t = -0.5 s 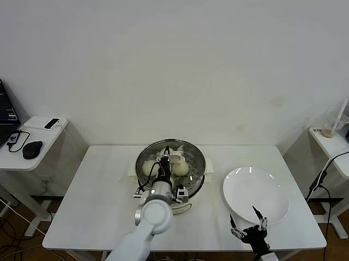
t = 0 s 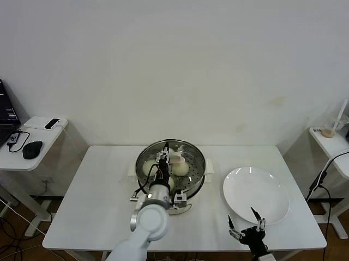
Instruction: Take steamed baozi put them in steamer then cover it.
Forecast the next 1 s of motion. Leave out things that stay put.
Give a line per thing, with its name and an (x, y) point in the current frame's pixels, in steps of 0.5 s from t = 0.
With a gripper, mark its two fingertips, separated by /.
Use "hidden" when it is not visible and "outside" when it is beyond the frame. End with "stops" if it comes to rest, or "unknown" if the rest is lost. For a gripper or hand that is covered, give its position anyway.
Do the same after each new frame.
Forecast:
robot's left gripper: (168, 145)/(169, 153) (162, 152)/(167, 168) (122, 175)/(144, 187)
robot's right gripper: (251, 208)/(230, 214) (254, 209)/(233, 215) (260, 205)/(238, 212)

